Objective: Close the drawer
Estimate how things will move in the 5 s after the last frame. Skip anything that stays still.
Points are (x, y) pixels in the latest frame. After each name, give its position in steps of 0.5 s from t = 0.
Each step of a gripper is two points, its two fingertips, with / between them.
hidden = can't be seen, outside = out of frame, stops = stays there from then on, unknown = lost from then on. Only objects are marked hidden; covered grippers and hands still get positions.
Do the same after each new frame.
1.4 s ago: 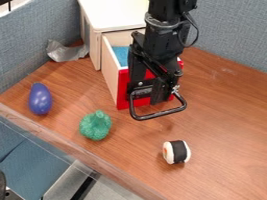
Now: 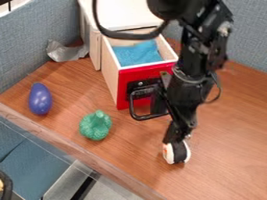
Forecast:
red-fronted wooden drawer: (142, 71) (142, 71) (142, 71) (142, 71) (140, 67) (137, 61) (134, 56) (130, 50) (126, 43) (124, 39) (123, 38)
toy sushi roll: (176, 152) (176, 152) (176, 151) (174, 148) (169, 141) (164, 132) (158, 124) (152, 114) (145, 104) (139, 99) (136, 96)
black robot gripper: (158, 113)/(169, 142) (163, 118)/(175, 148) (167, 121)/(178, 152) (166, 122)/(177, 152) (162, 117)/(173, 146) (157, 111)/(167, 138) (151, 105)/(162, 130) (146, 93)/(157, 117) (140, 87)/(150, 109) (133, 82)/(144, 103) (130, 83)/(141, 103)

